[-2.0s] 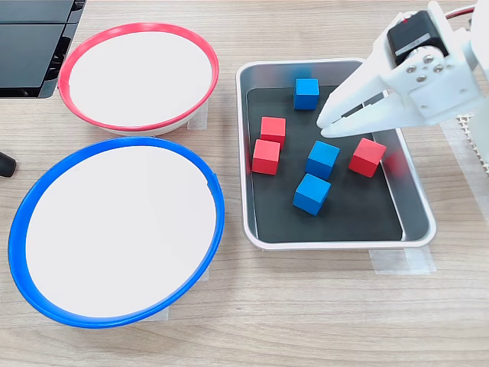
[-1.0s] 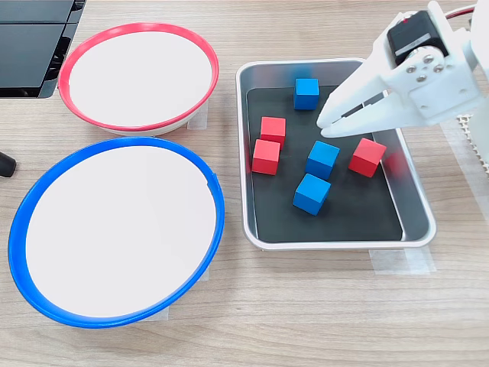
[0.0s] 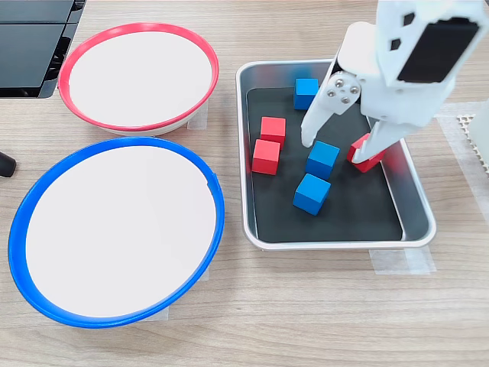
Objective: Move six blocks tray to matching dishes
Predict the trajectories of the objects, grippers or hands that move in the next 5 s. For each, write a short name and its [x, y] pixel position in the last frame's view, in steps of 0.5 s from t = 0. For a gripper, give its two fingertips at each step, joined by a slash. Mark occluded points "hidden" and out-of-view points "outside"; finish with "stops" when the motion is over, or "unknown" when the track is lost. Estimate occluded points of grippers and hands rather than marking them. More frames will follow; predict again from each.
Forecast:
blue block: [322, 160] [244, 186] [165, 213] [105, 242] [105, 242] [105, 242] [104, 243] [95, 245] stops
blue block: [312, 194] [312, 194] [312, 194] [312, 194] [312, 194] [314, 189] [298, 177] [179, 222] [131, 240] stops
red block: [366, 153] [366, 153] [366, 153] [366, 153] [366, 153] hidden [366, 153] [366, 153] [366, 153] [352, 146] [329, 135]
gripper: [347, 163]/[311, 149] [327, 164]/[315, 161] [171, 171]/[155, 166] [231, 191]/[223, 190] [362, 177]/[319, 167] [323, 201]/[291, 189] [298, 156]/[282, 152] [148, 221]/[94, 206] [392, 122]/[389, 124] [384, 140]/[359, 157] [366, 151]/[354, 162]

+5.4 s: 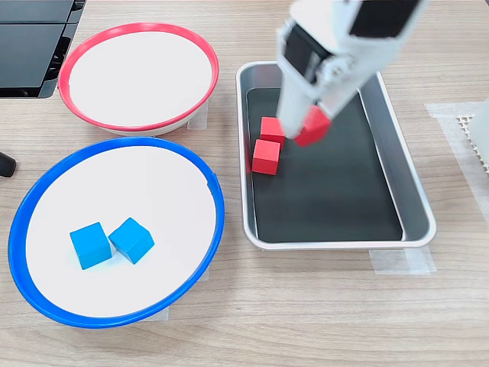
blue block: [131, 240] [131, 240] [131, 240] [131, 240] [131, 240] [131, 241] [129, 244] [127, 247] stops
blue block: hidden hidden hidden [306, 94] [271, 103] [235, 117] [194, 153] [154, 189] [129, 211] stops
red block: [310, 125] [251, 116] [193, 106] [134, 96] stops
red block: [273, 132] [273, 132] [273, 132] [273, 132] [273, 132] [273, 132] [273, 132] [273, 132] [273, 132] [320, 126] [211, 77]
gripper: [310, 128]/[299, 132] [149, 55]/[121, 43] [285, 65]/[284, 65] [321, 91]/[285, 90] [312, 100]/[301, 100] [210, 138]/[194, 136] [209, 173]/[199, 172] [318, 122]/[291, 123] [290, 127]/[257, 124] [314, 131]/[302, 132] [208, 55]/[195, 50]

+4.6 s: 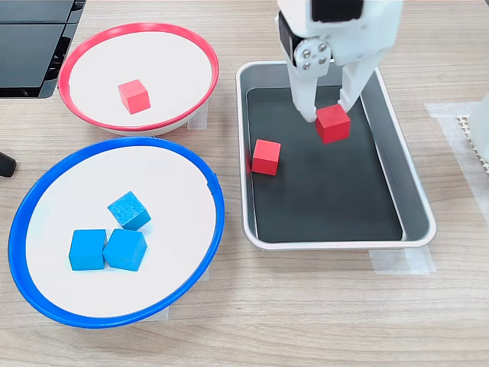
red block: [134, 96] [134, 96] [115, 93] stops
red block: [332, 124] [180, 66] [154, 92] [154, 92] [154, 92] [154, 92] [154, 92] [154, 92] [154, 92] [153, 92] [148, 93]
red block: [266, 157] [266, 157] [266, 157] [266, 157] [266, 157] [267, 154] [292, 152] [318, 149] [235, 83] [199, 76] [174, 86]
gripper: [334, 118]/[321, 121] [190, 64]/[178, 59] [219, 69]/[218, 69] [286, 131]/[286, 135] [278, 143]/[280, 168] [267, 131]/[268, 156] [262, 135]/[263, 157] [321, 160]/[323, 170] [183, 18]/[169, 12] [133, 34]/[103, 17] [209, 47]/[209, 47]

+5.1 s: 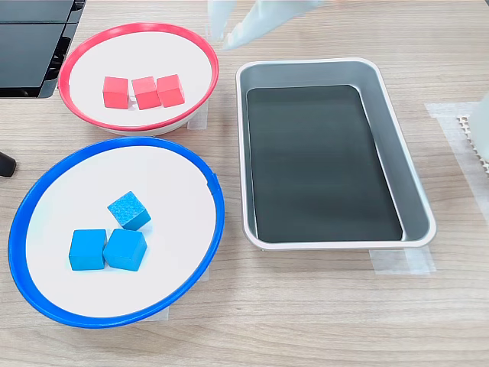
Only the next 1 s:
gripper: [221, 41]/[221, 41] [321, 118]/[321, 118] [327, 124]/[327, 124]

